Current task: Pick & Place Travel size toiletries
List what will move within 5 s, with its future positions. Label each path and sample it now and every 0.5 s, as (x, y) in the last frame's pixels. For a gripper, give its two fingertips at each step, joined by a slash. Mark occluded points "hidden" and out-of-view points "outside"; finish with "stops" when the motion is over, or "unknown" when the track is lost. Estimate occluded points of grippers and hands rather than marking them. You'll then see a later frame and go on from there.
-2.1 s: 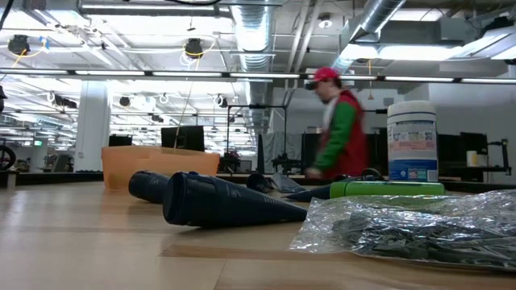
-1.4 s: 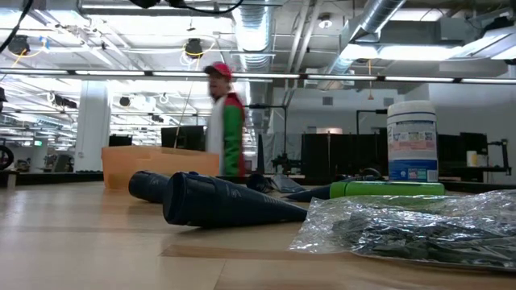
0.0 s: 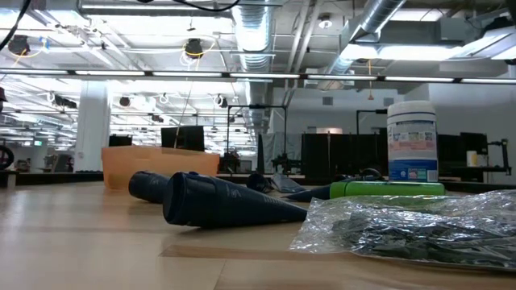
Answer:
robot's left gripper: outside outside outside outside outside outside outside outside outside outside (227, 45)/(223, 26)

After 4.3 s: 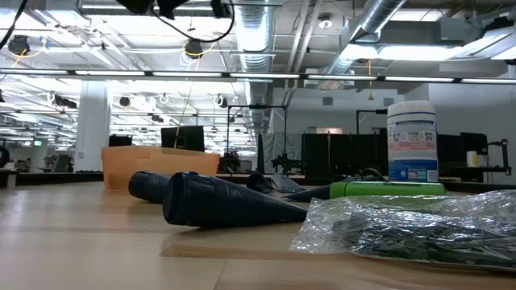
green plastic case: hidden (221, 18) (202, 2) hidden hidden hidden (163, 156) hidden hidden hidden hidden
robot's left gripper: outside (236, 29)/(231, 10) outside (189, 0)/outside (176, 116)/(185, 108) (171, 153)/(183, 149) (167, 158)/(180, 155) (168, 148)/(184, 142) (175, 90)/(189, 73) (172, 64)/(184, 43) (173, 63)/(184, 41)
robot's right gripper: outside outside outside outside outside outside outside outside outside/(335, 5) (369, 73)/(369, 87) (389, 98)/(390, 118)

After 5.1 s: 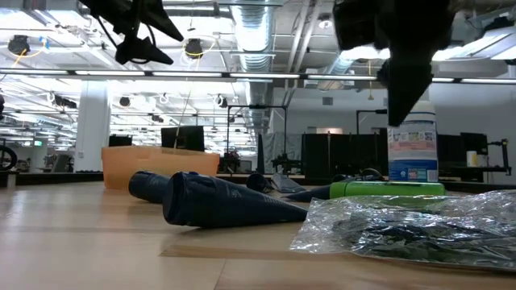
green plastic case: (388, 193) (388, 193) (374, 171) (360, 149) (342, 122) (313, 76) (284, 29) (267, 1) stops
robot's left gripper: (174, 62)/(184, 40) (174, 62)/(183, 39) (174, 62)/(183, 39) (174, 62)/(183, 39) (176, 59)/(186, 35) outside outside outside outside outside outside
robot's right gripper: (393, 110)/(392, 129) (418, 191)/(412, 190) (418, 217)/(411, 210) (419, 210)/(412, 207) (360, 115)/(358, 125) (271, 12)/(276, 28) outside/(262, 3) stops

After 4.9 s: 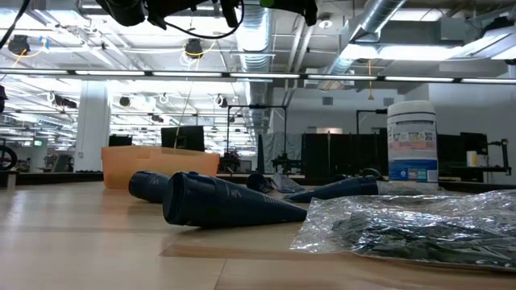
green plastic case: (266, 2) (267, 2) (251, 8) (201, 86) (176, 138) hidden hidden hidden hidden hidden hidden
robot's left gripper: outside outside outside (205, 86)/(210, 79) (192, 133)/(199, 131) (186, 148)/(197, 146) (196, 112)/(211, 101) (197, 44)/(193, 14) (191, 83)/(183, 51) (196, 47)/(192, 12) (196, 36)/(194, 2)
robot's right gripper: outside/(261, 2) outside/(261, 3) outside/(282, 11) outside/(298, 21) (293, 1)/(297, 28) (294, 2)/(298, 29) (309, 33)/(317, 55) (363, 60)/(363, 80) (451, 84)/(441, 102) (466, 134)/(458, 149) (387, 146)/(401, 151)

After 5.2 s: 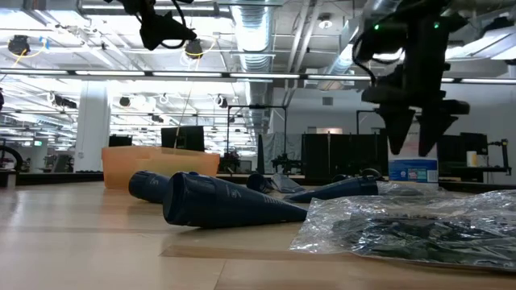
small clear packet with dark item: (404, 190) (404, 190) (404, 190) (405, 190) (366, 139) (326, 88) (317, 75) (315, 73) (312, 70) (309, 67) (313, 65)
robot's left gripper: (196, 36)/(194, 1) (196, 37)/(194, 2) (197, 36)/(196, 2) (198, 36)/(197, 2) (217, 31)/outside (250, 61)/(258, 29) (276, 74)/(282, 41) (290, 64)/(296, 32) (291, 70)/(297, 42) (293, 63)/(295, 54) (294, 46)/(294, 46)
robot's right gripper: (395, 154)/(421, 156) (408, 183)/(438, 182) (402, 194)/(422, 195) (408, 189)/(408, 189) (377, 150)/(377, 150) (330, 86)/(330, 86) (326, 76)/(326, 76) (324, 72)/(324, 72) (320, 68)/(320, 68) (319, 67)/(319, 67) (314, 57)/(316, 59)

